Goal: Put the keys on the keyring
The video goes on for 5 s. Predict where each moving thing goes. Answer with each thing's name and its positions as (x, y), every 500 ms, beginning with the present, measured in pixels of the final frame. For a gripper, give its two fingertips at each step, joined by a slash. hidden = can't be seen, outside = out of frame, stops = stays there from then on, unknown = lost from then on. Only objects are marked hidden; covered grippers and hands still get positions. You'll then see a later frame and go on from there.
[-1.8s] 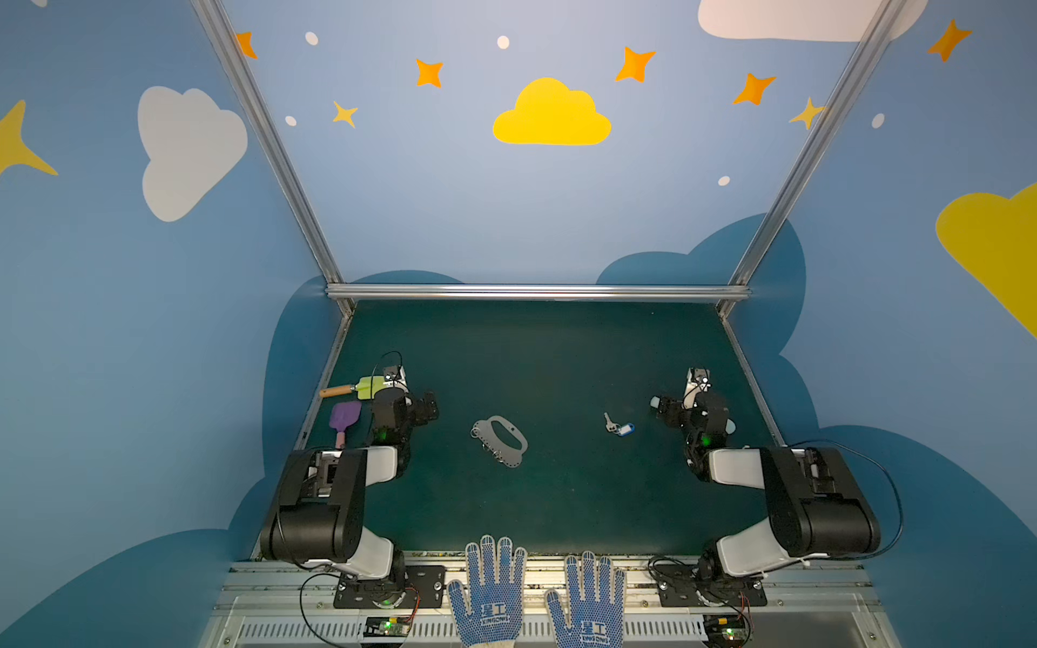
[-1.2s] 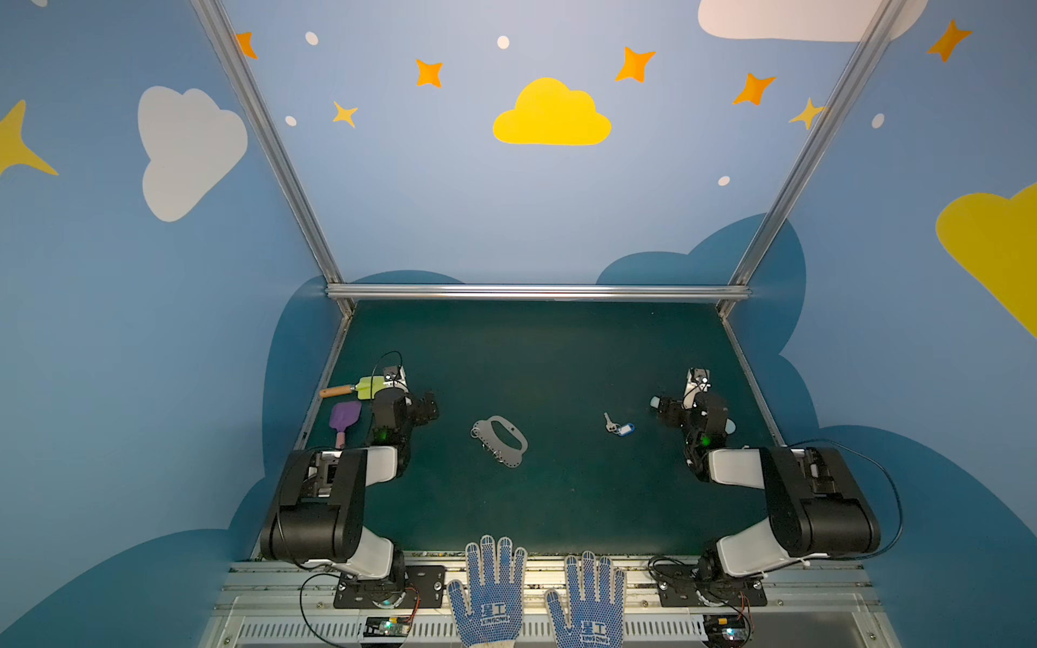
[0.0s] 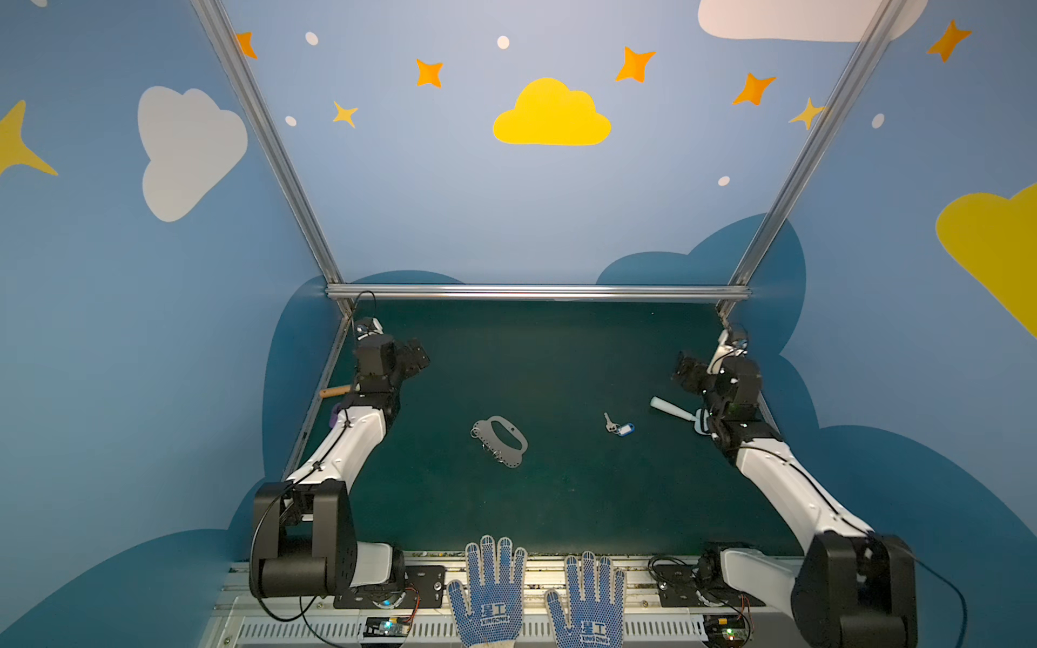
key with blue tag and ring: (617, 426) (617, 426) (617, 426) (617, 426) (614, 426) (605, 420) (588, 408) (573, 412) (568, 414) (566, 414) (562, 404)
left gripper: (428, 360)/(423, 347) (471, 404)/(468, 392) (505, 432)/(503, 422) (515, 434)/(514, 426) (515, 434)/(514, 426) (519, 426)/(517, 418) (532, 403)/(531, 396) (561, 398)/(559, 390) (570, 408)/(568, 401) (569, 410)/(569, 405) (564, 401)/(563, 396)
right gripper: (676, 374)/(680, 358) (651, 408)/(655, 393) (628, 428)/(631, 415) (614, 429)/(617, 417) (613, 429)/(616, 420) (606, 423)/(607, 416) (590, 409)/(590, 403) (577, 409)/(577, 404) stops

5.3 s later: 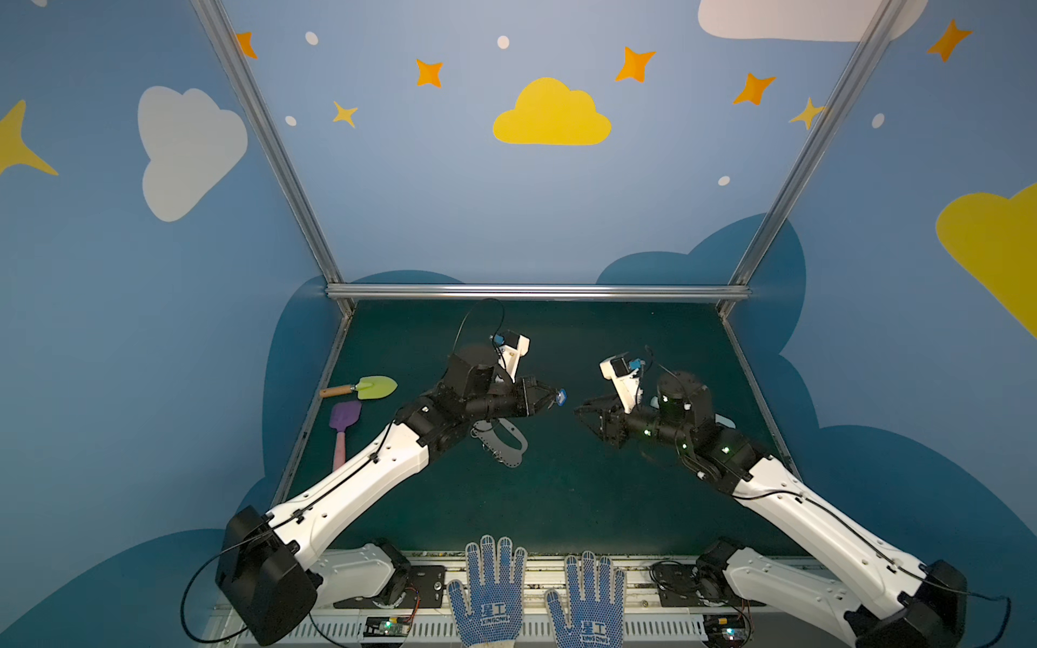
key with blue tag and ring: (559, 399) (564, 397) (565, 398) (561, 400) (563, 399) (566, 400) (572, 401) (576, 409) (577, 417) (577, 421) (574, 413)
left gripper: (561, 395)/(559, 390) (566, 393)/(565, 388) (569, 393)/(567, 388) (567, 395)/(565, 390) (569, 394)/(567, 390) (571, 394)/(569, 389) (571, 395)/(570, 390) (573, 401)/(573, 395) stops

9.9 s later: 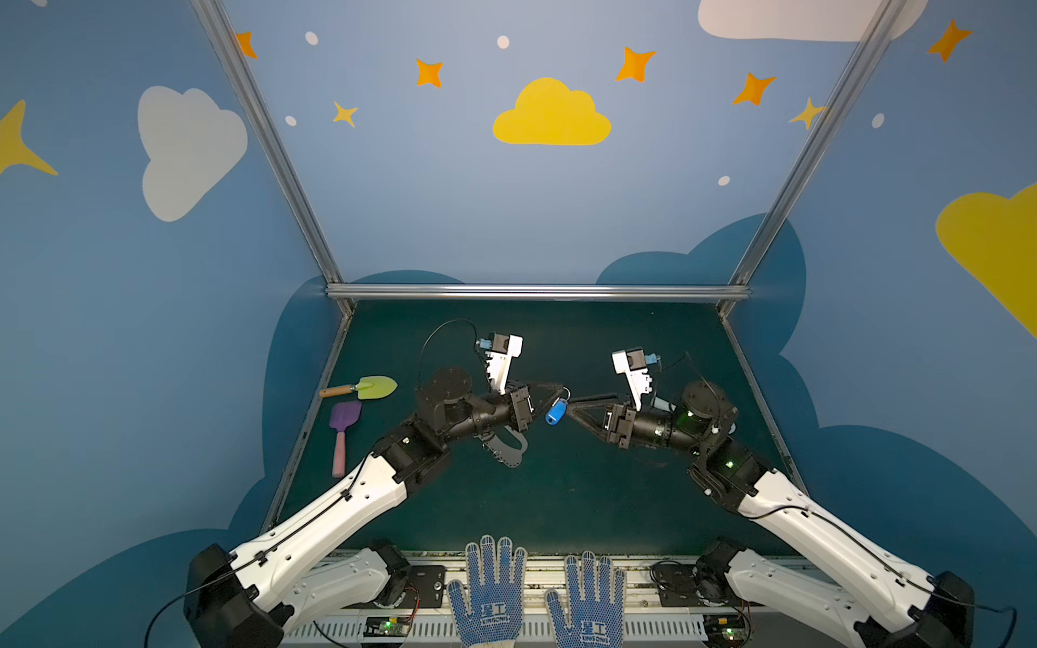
key with blue tag and ring: (557, 408) (559, 406) (557, 403) (556, 401) (557, 399) (557, 399) (560, 396) (584, 385) (583, 389) (580, 385) (578, 377)
left gripper: (564, 389)/(562, 386) (563, 388)/(562, 385) (561, 387)/(559, 384) (558, 387)/(556, 384) (557, 386)/(556, 383) (559, 386)/(557, 382) (560, 386)/(559, 381) (555, 384)/(554, 379) (557, 379)/(555, 374) (550, 375)/(549, 370) (541, 371)/(540, 366)
right gripper: (564, 408)/(567, 400) (548, 424)/(552, 415) (557, 416)/(561, 407) (572, 416)/(576, 409) (566, 398)/(568, 392) (560, 392)/(562, 387) (563, 388)/(565, 383) (586, 379)/(588, 375) (585, 384)/(587, 379) (582, 378)/(583, 373) (580, 368)/(582, 363)

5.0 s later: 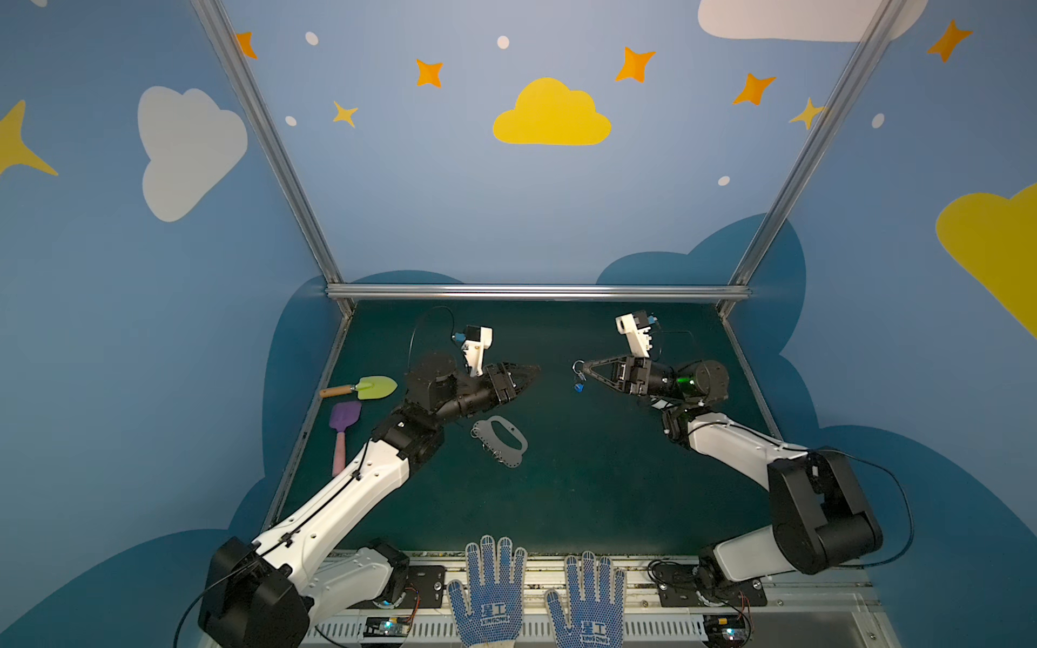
key with blue tag and ring: (578, 377) (573, 399) (570, 414) (570, 420) (576, 422) (578, 424) (572, 426) (569, 423) (576, 419) (577, 416) (572, 411)
gray oval key holder plate: (501, 441) (501, 441) (501, 441) (501, 441) (522, 439) (538, 437) stops
left gripper: (541, 371)/(540, 366) (518, 423)/(518, 416) (503, 456)/(505, 448) (501, 461)/(503, 453) (511, 446)/(512, 439) (518, 427)/(518, 420) (517, 408)/(515, 402) (517, 418)/(515, 411) (519, 417)/(517, 411) (530, 387)/(528, 382) (553, 387)/(551, 382)
right gripper: (580, 368)/(582, 363) (576, 392)/(577, 387) (573, 409)/(573, 405) (572, 417)/(572, 412) (578, 418)/(578, 413) (580, 418)/(580, 414) (575, 420)/(575, 415) (573, 422)/(574, 417) (576, 415)/(577, 410) stops

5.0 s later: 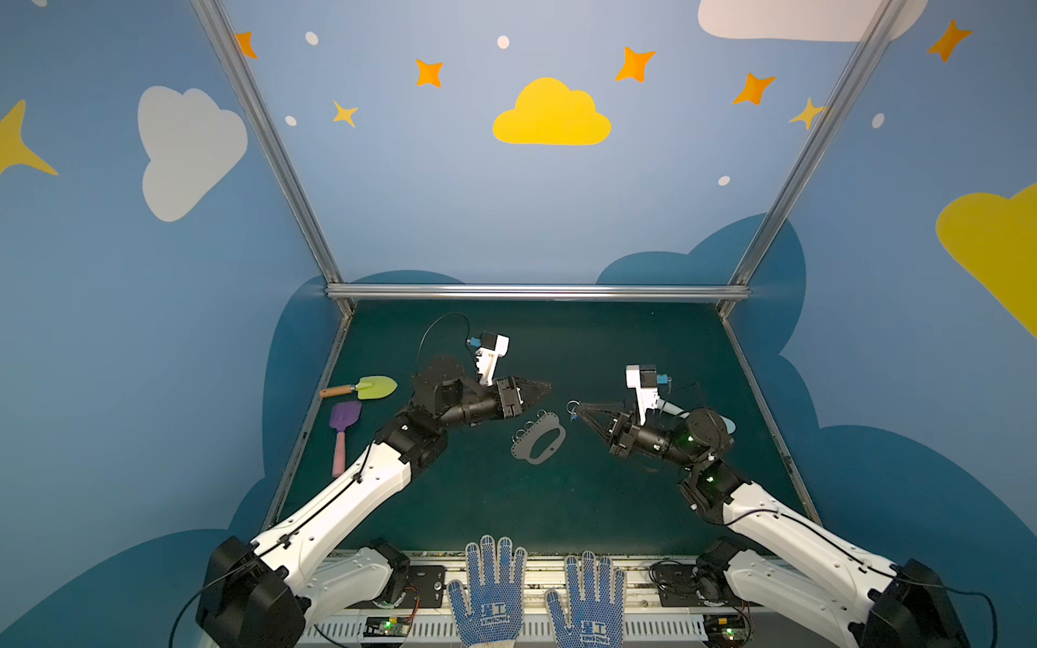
left gripper: (553, 387)/(551, 382) (570, 400)/(569, 395) stops

